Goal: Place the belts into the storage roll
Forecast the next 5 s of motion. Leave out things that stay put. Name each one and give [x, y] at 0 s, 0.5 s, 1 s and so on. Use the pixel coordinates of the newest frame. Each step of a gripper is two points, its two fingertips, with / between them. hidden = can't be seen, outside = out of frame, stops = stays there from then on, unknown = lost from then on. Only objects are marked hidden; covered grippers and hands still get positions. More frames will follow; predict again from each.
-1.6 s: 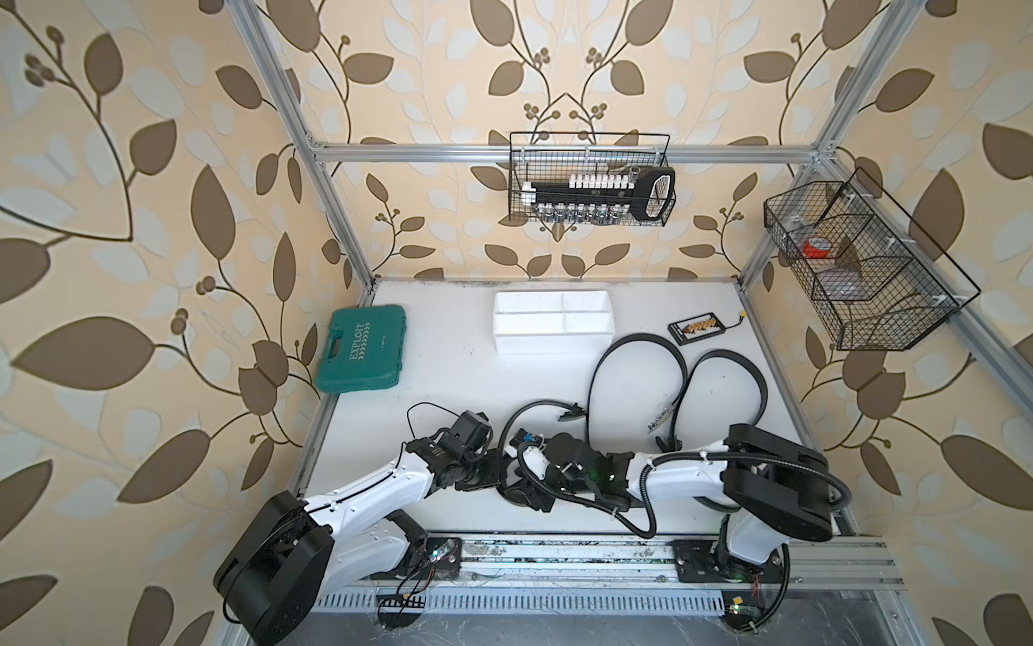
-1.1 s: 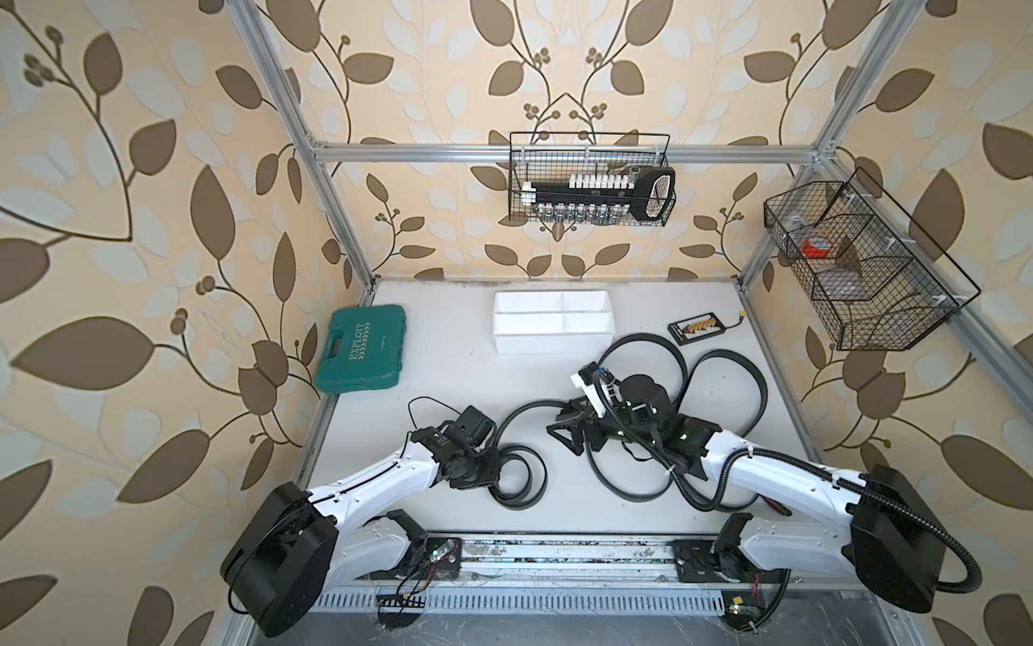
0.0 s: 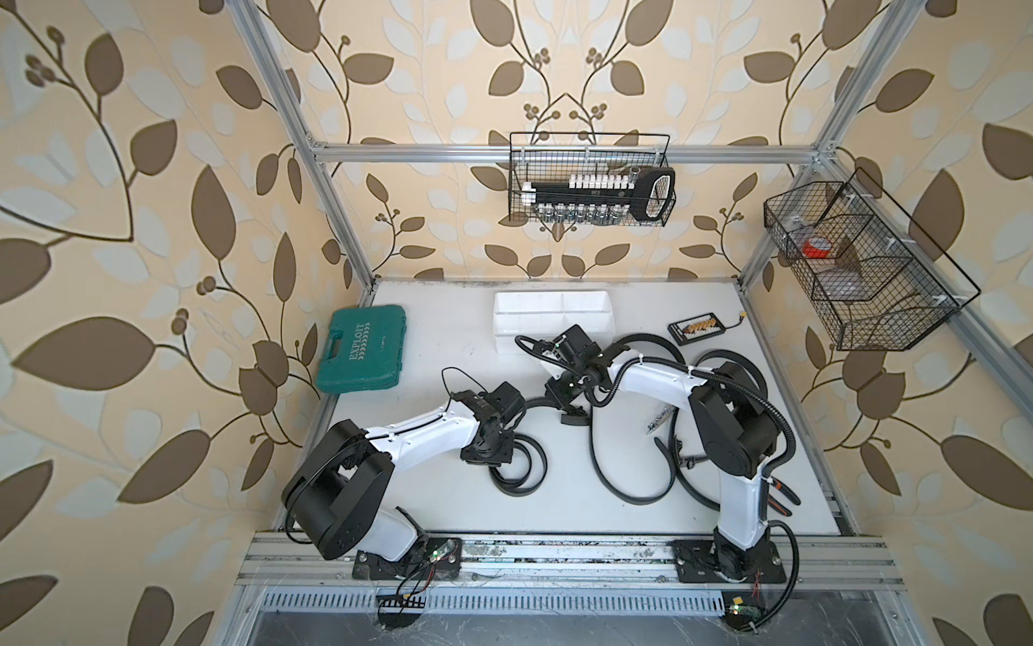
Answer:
black belt with dark buckle: [534, 447] [535, 441] [536, 434] [538, 434] [533, 434] [516, 431] [509, 428] [510, 430] [518, 427] [526, 424] [532, 423]
robot's left gripper: [490, 459]/[496, 459] [491, 450]/[498, 452] [490, 451]/[502, 454] [494, 453]/[498, 453] [481, 432]/[486, 432] [475, 421]/[479, 421] [478, 417]/[482, 417] [479, 418]/[483, 418] [484, 424]/[511, 417] [490, 462]/[528, 453] [498, 462]/[533, 454]
robot's right gripper: [547, 396]/[547, 395] [552, 404]/[555, 401] [566, 398]/[567, 398] [572, 396]/[573, 396] [580, 399]/[581, 399] [550, 406]/[572, 401] [514, 404]/[533, 397] [512, 421]/[524, 418] [526, 416]/[530, 415] [545, 407]/[549, 406] [548, 407]/[552, 406]

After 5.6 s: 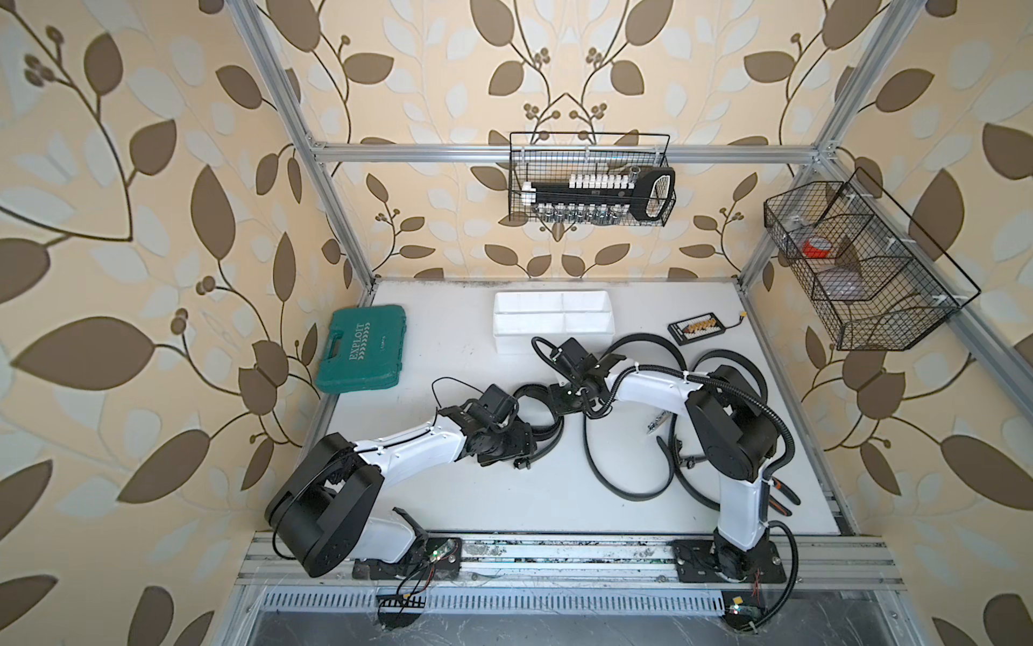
robot's left gripper: [505, 454]/[535, 447] [516, 449]/[522, 448] [493, 423]/[499, 422] [497, 411]/[503, 409] [490, 423]/[495, 420] [476, 432]/[505, 411] [479, 465]/[511, 440] [494, 474]/[521, 443] [502, 457]/[530, 426] [506, 444]/[531, 421] [507, 442]/[521, 431]

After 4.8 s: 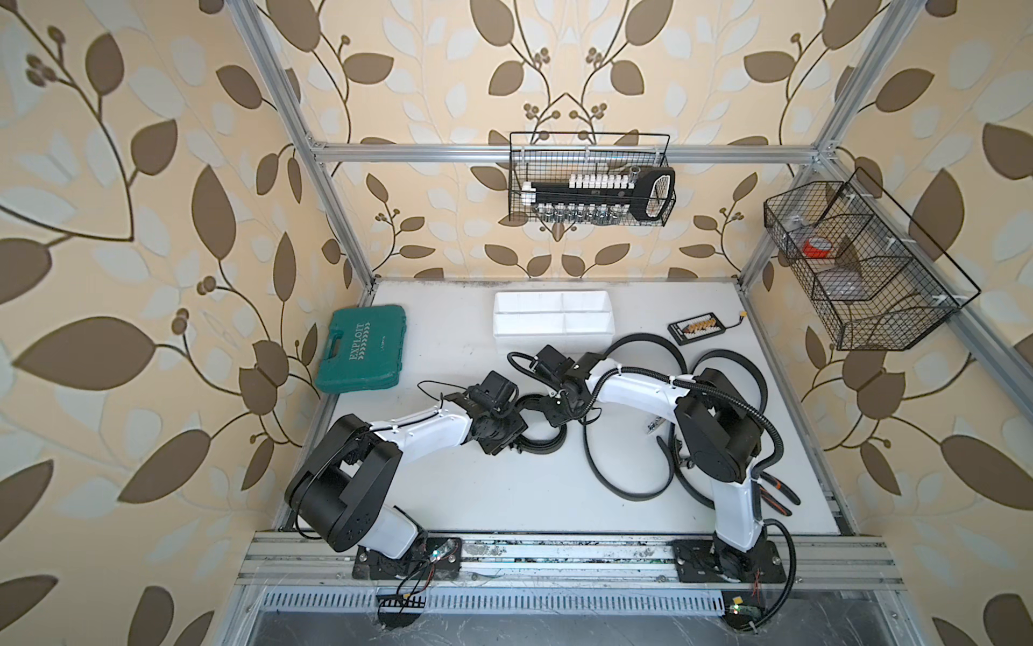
black belt with dark buckle: [537, 425] [538, 426] [542, 421] [540, 404] [538, 404] [536, 406] [537, 407] [548, 408] [559, 394] [561, 347] [546, 321]
robot's left gripper: [507, 442]/[525, 427] [508, 441]/[516, 436] [509, 437]/[519, 433] [510, 404]/[519, 403] [503, 405]/[513, 404] [501, 411]/[511, 410] [501, 413]/[511, 412] [505, 391]/[539, 375] [462, 365]/[482, 335] [492, 411]/[513, 388] [476, 411]/[506, 392]
robot's right gripper: [556, 418]/[560, 416] [554, 419]/[558, 417] [549, 393]/[576, 386] [543, 435]/[570, 397] [532, 452]/[535, 409] [531, 437]/[528, 406] [535, 431]/[534, 414] [537, 429]/[536, 414] [547, 392]/[551, 376] [551, 351]/[557, 337] [541, 319]/[546, 306]

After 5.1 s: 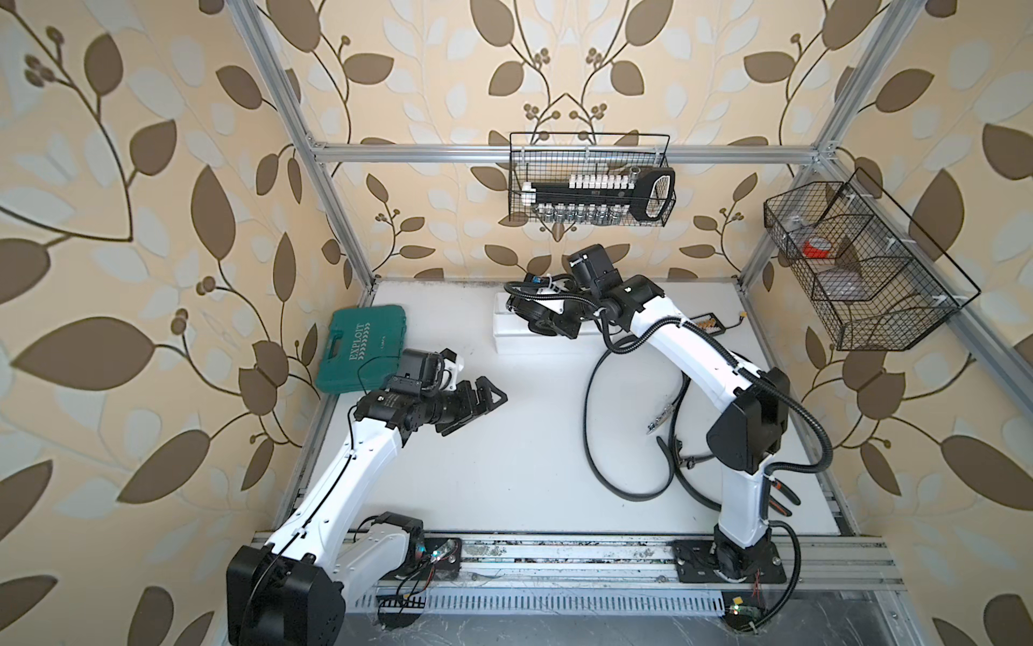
black belt with dark buckle: [542, 317] [539, 315] [537, 317] [536, 318] [534, 333] [521, 339] stops
black belt with silver buckle: [636, 417] [636, 417] [636, 417] [636, 417] [636, 417] [636, 417] [636, 417] [636, 417] [636, 417] [626, 415] [579, 419]
robot's left gripper: [474, 415]/[505, 398] [460, 412]/[493, 395] [460, 414]/[493, 397] [460, 415]/[492, 397] [460, 416]/[491, 397] [463, 416]/[493, 396] [463, 414]/[493, 395] [464, 410]/[493, 392] [470, 412]/[499, 395] [471, 411]/[500, 396] [441, 408]/[473, 388]
robot's right gripper: [538, 322]/[543, 309] [540, 322]/[543, 309] [539, 323]/[541, 311] [540, 326]/[541, 315] [537, 342]/[536, 331] [530, 343]/[528, 327] [527, 343]/[527, 321] [563, 314]/[588, 292] [589, 422]/[624, 416] [573, 442]/[586, 440] [471, 430]/[486, 427]

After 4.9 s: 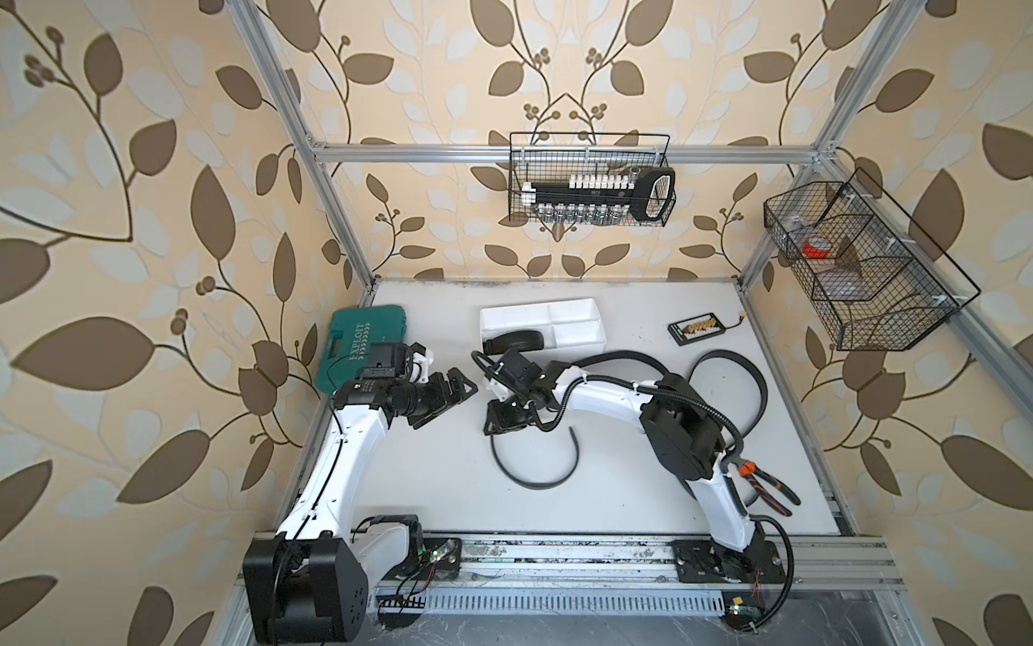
black belt with silver buckle: [583, 417] [563, 428] [563, 428] [563, 428] [563, 428] [554, 427] [542, 425] stops
robot's left gripper: [444, 408]/[476, 389] [456, 406]/[487, 389] [514, 458]/[554, 470] [520, 475]/[553, 499] [528, 479]/[539, 487] [549, 437]/[552, 437] [569, 420]/[571, 419] [540, 399]/[578, 397] [536, 370]/[553, 410] [568, 378]/[564, 413] [574, 408]/[569, 427]
robot's right gripper: [486, 430]/[496, 428] [535, 407]/[569, 397] [625, 376]/[663, 374] [637, 379]/[674, 380] [632, 380]/[668, 381] [628, 395]/[653, 398] [597, 434]/[621, 434] [604, 398]/[640, 394] [622, 387]/[653, 391] [620, 395]/[645, 402] [618, 396]/[639, 404]

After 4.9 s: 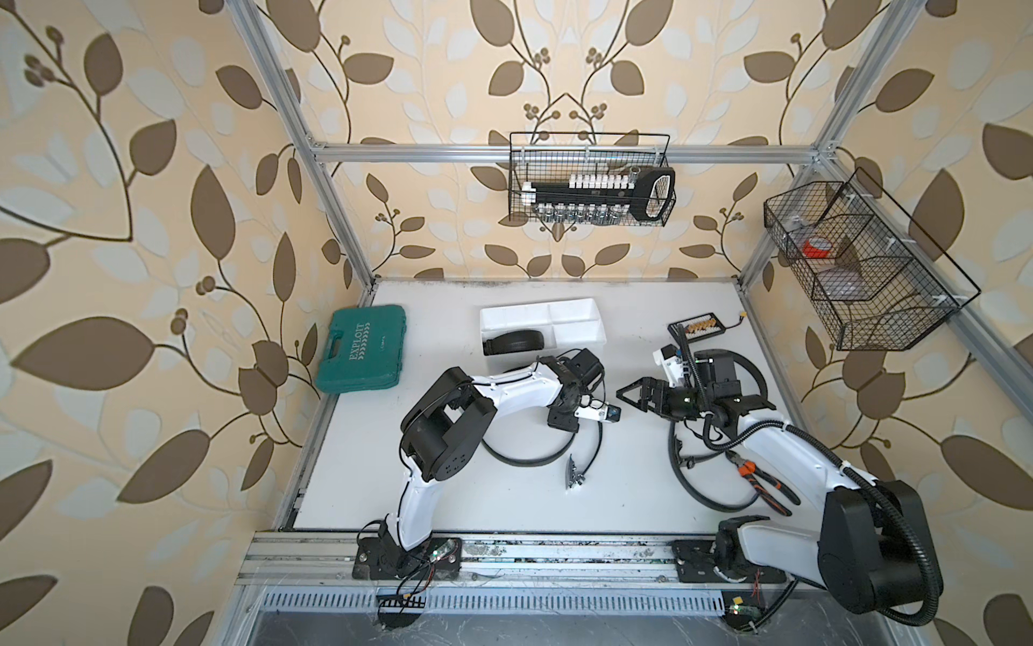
black belt with silver buckle: [542, 425] [547, 431] [548, 433] [551, 432] [571, 432] stops
robot's left gripper: [575, 402]/[569, 428] [564, 424]/[563, 425] [533, 426]/[533, 428] [516, 415]/[518, 416] [534, 409]/[536, 409] [551, 405]/[553, 405] [553, 408]/[554, 408] [562, 412]/[563, 411] [564, 414]/[566, 413] [567, 416]/[568, 415] [546, 416]/[580, 392]
robot's right gripper: [618, 394]/[640, 402] [622, 394]/[644, 404] [625, 394]/[647, 404] [588, 406]/[608, 406] [620, 421]/[623, 421] [598, 425]/[611, 431] [587, 423]/[621, 415] [572, 424]/[587, 413] [568, 421]/[579, 413] [569, 419]/[570, 418] [576, 415]/[577, 414]

